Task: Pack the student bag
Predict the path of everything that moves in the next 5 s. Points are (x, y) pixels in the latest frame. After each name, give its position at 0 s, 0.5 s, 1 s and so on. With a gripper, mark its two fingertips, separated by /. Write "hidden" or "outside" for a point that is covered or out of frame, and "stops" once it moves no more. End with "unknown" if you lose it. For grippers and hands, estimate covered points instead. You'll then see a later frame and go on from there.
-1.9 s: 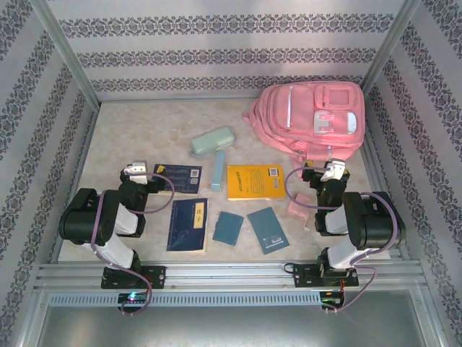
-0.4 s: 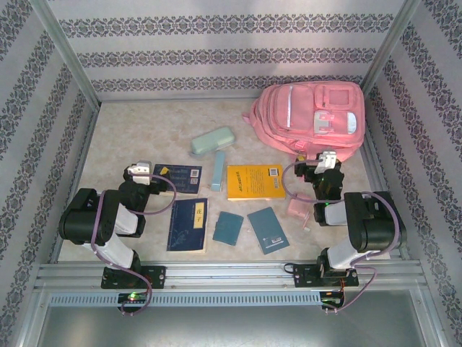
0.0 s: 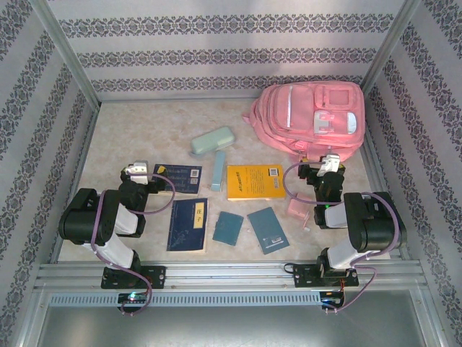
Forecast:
pink backpack: (308, 120) (308, 120) (308, 120) (308, 120) (308, 120) (308, 120) (303, 120) (296, 118) (284, 122) (267, 137) (253, 147)
robot's left gripper: (135, 166)/(160, 167) (125, 155)/(152, 155) (153, 133)/(182, 137) (156, 153)/(185, 154) (152, 160)/(179, 156) (170, 167)/(194, 164) (175, 172)/(197, 168) (173, 167)/(196, 163) (164, 162)/(187, 159) (162, 167)/(185, 164) (179, 160)/(196, 159)
robot's right gripper: (307, 159)/(332, 162) (281, 140)/(310, 136) (245, 157)/(271, 144) (252, 157)/(280, 146) (272, 123)/(299, 128) (283, 104)/(300, 114) (276, 107)/(282, 110) (278, 104)/(278, 105) (273, 89)/(274, 90) (260, 113)/(260, 113) (248, 126)/(249, 126)

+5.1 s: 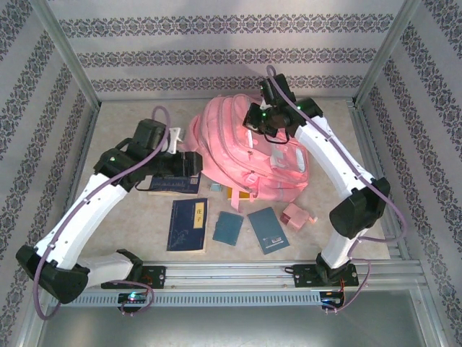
robot's left gripper: (185, 164)/(201, 164) (209, 184)/(225, 184) (219, 188)/(233, 182) (224, 184)/(240, 175) (219, 185)/(238, 182) (210, 184)/(224, 184) (202, 181)/(210, 182) (205, 183)/(214, 187) (214, 188)/(223, 192) (218, 189)/(227, 193) (224, 188)/(227, 189)
robot's right gripper: (247, 124)/(248, 125) (240, 125)/(240, 126) (237, 119)/(238, 120) (234, 119)/(235, 119) (234, 118)/(234, 118) (233, 116)/(233, 117) (228, 115)/(228, 115) (232, 119)/(232, 119) (231, 121)/(232, 121) stops

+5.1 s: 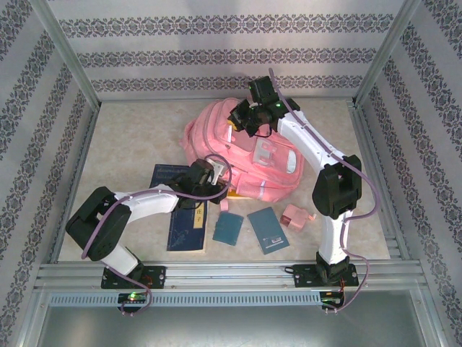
pink backpack: (245, 150) (245, 150) (245, 152) (245, 152) (246, 153) (246, 154) (246, 155) (248, 156) (252, 155) (254, 151) (256, 149)
robot's left gripper: (224, 188)/(226, 189) (216, 185)/(218, 185) (215, 186)/(220, 188) (221, 190)/(229, 193) (223, 191)/(231, 193) (226, 191)/(228, 192) (221, 191)/(221, 191) (217, 191)/(217, 191) (227, 186)/(227, 186) (232, 178)/(232, 178) (233, 173)/(233, 173)
robot's right gripper: (229, 123)/(230, 124) (230, 125)/(231, 126) (231, 127)/(231, 127) (231, 127)/(231, 128) (232, 130)/(232, 130) (232, 129)/(232, 130) (232, 130)/(233, 130) (234, 131)/(236, 132) (258, 132)/(272, 138) (266, 174)/(277, 189) (265, 178)/(269, 197)

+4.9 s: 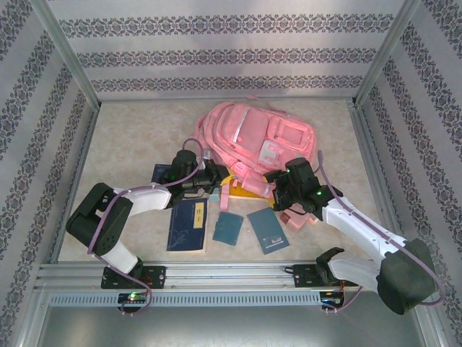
robot's left gripper: (233, 174)/(233, 174) (232, 169)/(232, 169) (230, 168)/(230, 168) (222, 163)/(222, 163) (218, 160)/(218, 160) (216, 162)/(223, 159) (212, 169)/(224, 176) (214, 169)/(222, 186) (224, 172)/(225, 187) (227, 173)/(226, 187) (229, 171)/(228, 181)
robot's right gripper: (264, 180)/(269, 198) (265, 183)/(266, 187) (272, 185)/(272, 186) (282, 187)/(282, 187) (289, 190)/(289, 190) (287, 179)/(287, 179) (286, 178)/(287, 178) (283, 186)/(283, 186) (282, 195)/(283, 195) stops

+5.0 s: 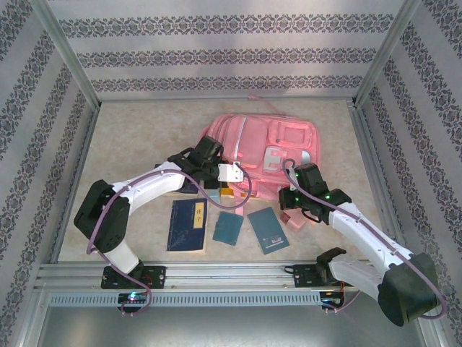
robot's left gripper: (229, 171)/(228, 182) (228, 177)/(228, 178) (222, 173)/(222, 173) (217, 166)/(217, 167) (213, 159)/(213, 159) (219, 161)/(219, 161) (229, 167)/(229, 167) (229, 173)/(230, 173) (228, 173)/(229, 173) (231, 177)/(232, 177) (231, 180)/(233, 180)
robot's right gripper: (281, 196)/(281, 196) (281, 196)/(281, 196) (286, 193)/(287, 193) (290, 190)/(290, 190) (296, 185)/(297, 185) (286, 175)/(299, 174) (248, 190)/(257, 182) (240, 187)/(251, 172) (238, 181)/(240, 178) stops

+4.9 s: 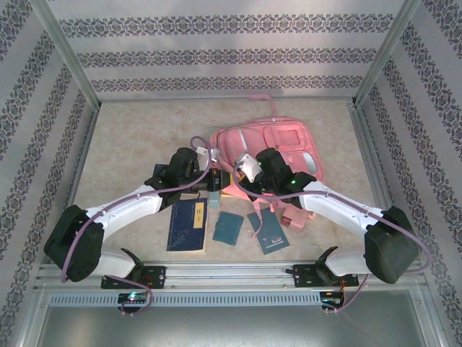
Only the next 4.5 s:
pink backpack: (266, 160) (266, 160) (267, 160) (268, 160) (268, 160) (268, 160) (268, 160) (269, 160) (266, 153) (261, 152)
mint green pencil case: (228, 138) (228, 138) (228, 138) (228, 138) (228, 138) (228, 138) (228, 138) (227, 137) hidden (217, 137)
robot's left gripper: (231, 178)/(233, 178) (228, 178)/(233, 178) (230, 175)/(234, 174) (230, 178)/(234, 178) (232, 179)/(236, 180) (232, 179)/(232, 179) (220, 177)/(220, 177) (215, 170)/(215, 170) (214, 168)/(214, 169) (224, 181)/(224, 181)
robot's right gripper: (239, 181)/(240, 181) (238, 180)/(239, 180) (239, 179)/(240, 178) (240, 179)/(240, 178) (240, 179)/(240, 178) (240, 178)/(240, 178) (241, 181)/(241, 181) (244, 181)/(244, 180) (249, 178)/(259, 169) (260, 166)/(266, 164)

